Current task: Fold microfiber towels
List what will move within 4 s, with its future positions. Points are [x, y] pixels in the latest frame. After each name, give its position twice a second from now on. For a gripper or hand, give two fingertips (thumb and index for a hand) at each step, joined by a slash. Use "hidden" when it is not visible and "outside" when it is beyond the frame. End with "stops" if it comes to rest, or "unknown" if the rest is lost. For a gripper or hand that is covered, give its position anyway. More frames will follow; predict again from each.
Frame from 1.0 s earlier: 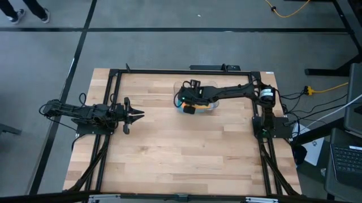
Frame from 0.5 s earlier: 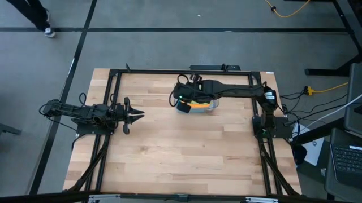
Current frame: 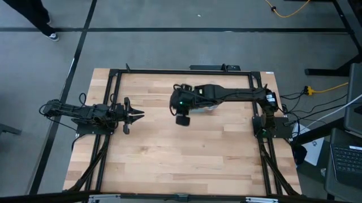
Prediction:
passerby's hand: outside outside outside outside outside outside [214, 5]/[210, 6] [254, 24]/[253, 27] [295, 43]/[297, 47]
robot's right gripper: [175, 108]/[176, 104] [187, 122]/[186, 118] [198, 130]/[198, 125] [198, 128]/[197, 124] [263, 111]/[259, 104] [273, 114]/[269, 109] [242, 127]/[239, 122] [235, 131]/[232, 127] [235, 131]/[232, 127]

